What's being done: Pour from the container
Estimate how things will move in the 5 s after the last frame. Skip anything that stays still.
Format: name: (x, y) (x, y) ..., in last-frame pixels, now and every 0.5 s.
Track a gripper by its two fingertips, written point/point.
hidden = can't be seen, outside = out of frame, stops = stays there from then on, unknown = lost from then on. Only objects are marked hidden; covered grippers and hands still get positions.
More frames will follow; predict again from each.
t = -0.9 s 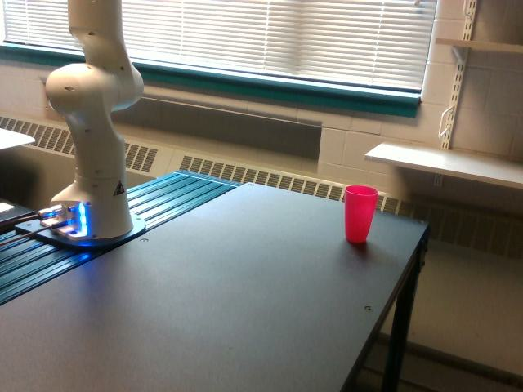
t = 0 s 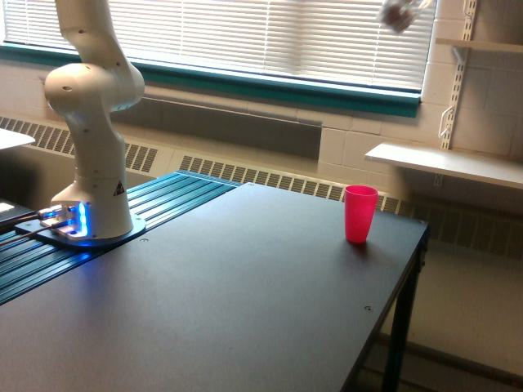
clear plastic cup: (405, 8) (383, 35) (361, 62) (342, 88) (338, 111) (334, 134) (330, 154) (329, 162) (329, 170) (332, 171) (334, 167)
small purple pieces: (396, 16) (371, 45) (346, 74) (325, 101) (322, 122) (318, 142) (315, 160) (314, 166) (313, 172) (316, 173) (319, 170)
gripper: outside (368, 34)/(368, 34) (352, 59)/(352, 58) (344, 86)/(344, 86) (335, 116)/(335, 115) (332, 141)/(333, 140) (334, 153)/(334, 152) (332, 158)/(332, 157) (331, 168)/(332, 167) (335, 173)/(336, 172) (338, 166)/(338, 165)

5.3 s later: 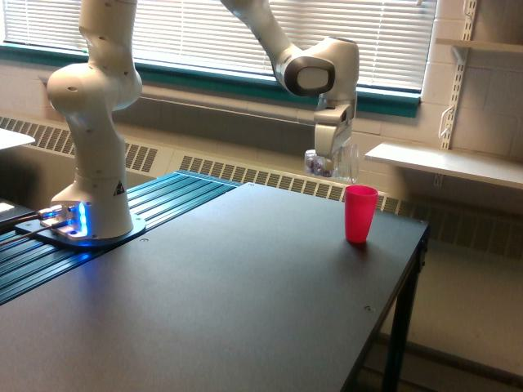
clear plastic cup: (332, 163) (333, 165) (335, 167) (334, 165) (336, 161) (337, 158) (337, 158) (337, 157) (338, 157) (340, 156) (342, 155)
small purple pieces: (318, 166) (319, 167) (321, 168) (321, 166) (329, 165) (338, 165) (338, 166) (338, 168) (337, 168) hidden hidden
gripper: (335, 162)/(336, 161) (344, 159)/(346, 158) (338, 167)/(339, 166) (336, 163)/(338, 162) (335, 162)/(337, 161) (341, 154)/(342, 153) (341, 155)/(342, 154) (338, 157)/(340, 156) (337, 155)/(339, 154) (342, 153)/(344, 152) (342, 154)/(344, 154)

